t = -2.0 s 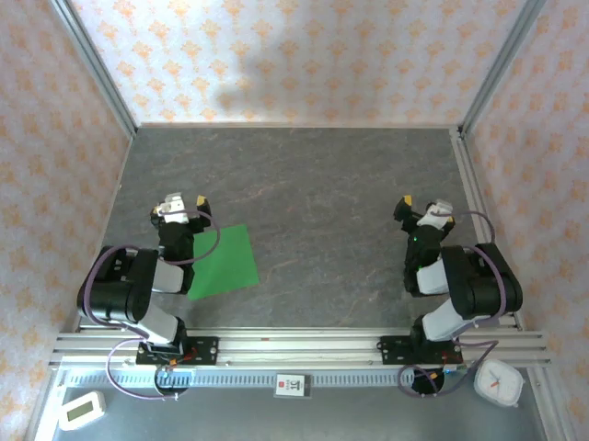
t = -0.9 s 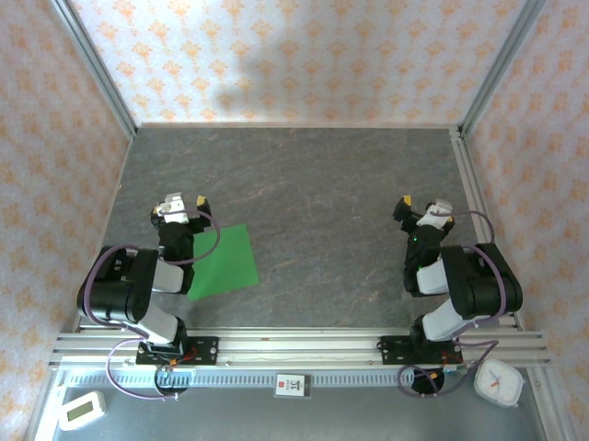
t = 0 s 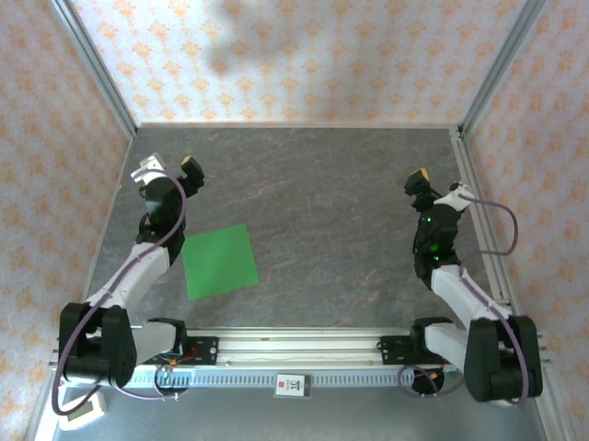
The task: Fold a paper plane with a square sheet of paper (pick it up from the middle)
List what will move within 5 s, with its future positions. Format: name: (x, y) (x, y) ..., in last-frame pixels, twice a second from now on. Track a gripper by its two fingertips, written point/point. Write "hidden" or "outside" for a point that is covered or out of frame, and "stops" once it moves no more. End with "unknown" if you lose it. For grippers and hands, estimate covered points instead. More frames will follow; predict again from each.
green paper sheet: (218, 261) (218, 261) (236, 261) (253, 262) stops
robot's left gripper: (157, 177)/(187, 161) (205, 236)/(233, 222) (215, 246)/(243, 234) (263, 236)/(292, 227) (252, 239)/(285, 239) (240, 252)/(272, 255) (241, 255)/(272, 260) (241, 256)/(272, 261) (241, 257)/(268, 261) (239, 248)/(271, 253) (238, 257)/(269, 262)
robot's right gripper: (424, 172)/(450, 190) (371, 205)/(389, 217) (369, 223)/(387, 237) (372, 226)/(392, 242) (358, 241)/(375, 253) (328, 260)/(348, 268) (325, 256)/(346, 265) (324, 253)/(345, 262) stops

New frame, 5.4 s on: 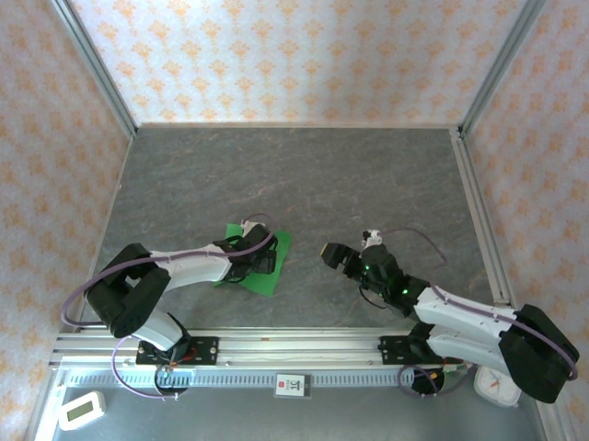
robot's left gripper: (243, 256)/(268, 259) (236, 256)/(268, 259) (234, 252)/(265, 253) (240, 250)/(267, 252) (234, 250)/(266, 254) (234, 257)/(266, 262) (242, 258)/(266, 262) (237, 256)/(267, 261) (237, 272)/(270, 272) (237, 269)/(269, 268) (246, 264)/(264, 264)

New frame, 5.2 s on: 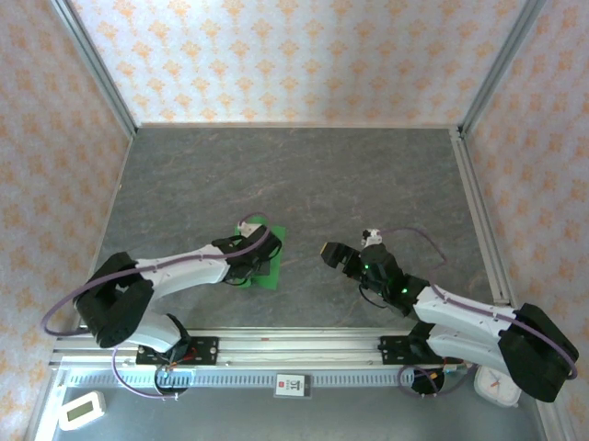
green paper sheet: (259, 255) (277, 252) (296, 250) (307, 249) (305, 250) (303, 252) (303, 252) (303, 252) (301, 254) (300, 256) (300, 259)
robot's left gripper: (249, 260)/(261, 260) (273, 237)/(279, 237) (298, 250)/(302, 249) (298, 258)/(302, 256) (291, 263)/(301, 258) (283, 261)/(298, 257) (280, 261)/(296, 259) (278, 260)/(295, 259) (275, 257)/(291, 254) (276, 251)/(291, 245) (279, 254)/(294, 247)
robot's right gripper: (326, 247)/(346, 256) (327, 247)/(348, 256) (342, 231)/(364, 243) (332, 241)/(354, 252) (323, 239)/(343, 249) (319, 239)/(338, 249) (309, 234)/(325, 242) (304, 242)/(312, 245) (303, 249)/(310, 252) (302, 256)/(305, 257) (299, 256)/(299, 256)

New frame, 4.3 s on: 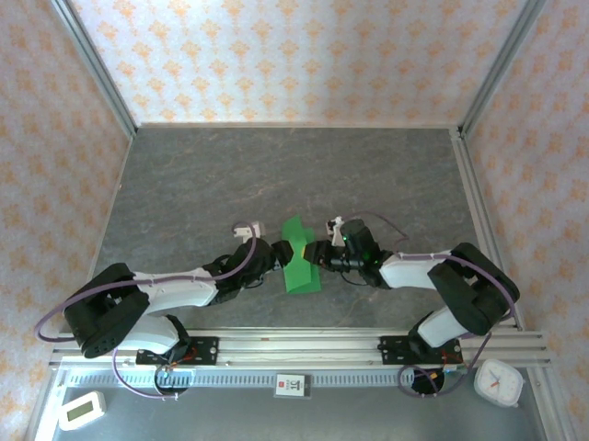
green paper sheet: (300, 255) (299, 257) (302, 261) (304, 264) (306, 267) (311, 266) stops
robot's left gripper: (273, 251)/(289, 246) (278, 253)/(293, 246) (279, 252)/(294, 245) (280, 251)/(297, 246) (279, 258)/(297, 254) (287, 256)/(305, 253) (293, 257)/(312, 254) (294, 255)/(313, 252) (293, 255)/(313, 252) (290, 250)/(312, 249) (287, 255)/(309, 256)
robot's right gripper: (302, 253)/(308, 256) (301, 257)/(301, 257) (299, 260)/(299, 260) (302, 260)/(304, 261) (307, 255)/(313, 259) (328, 254)/(329, 254) (332, 255)/(332, 255) (324, 252)/(331, 257) (325, 257)/(325, 257) (326, 258)/(326, 258) (329, 261)/(329, 261)

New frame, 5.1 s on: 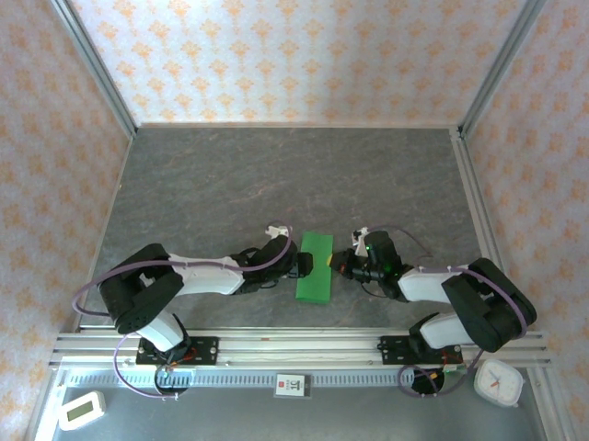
robot's right gripper: (329, 261)/(329, 261) (329, 256)/(335, 259) (334, 250)/(341, 254) (336, 252)/(339, 253) (334, 258)/(334, 258) (326, 259)/(326, 259) stops

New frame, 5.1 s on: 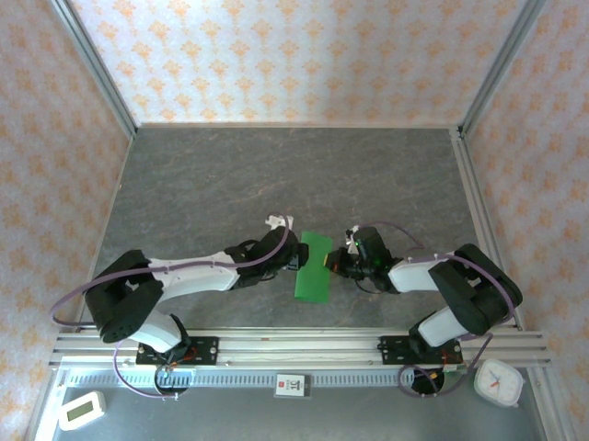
robot's left gripper: (289, 247)/(304, 249) (308, 256)/(308, 256) (307, 263)/(307, 263) (302, 269)/(302, 269) (308, 261)/(309, 261) (299, 280)/(300, 280) (295, 284)/(295, 284) (296, 283)/(297, 283) (297, 282)/(297, 282) (298, 278)/(298, 278) (302, 241)/(303, 241)

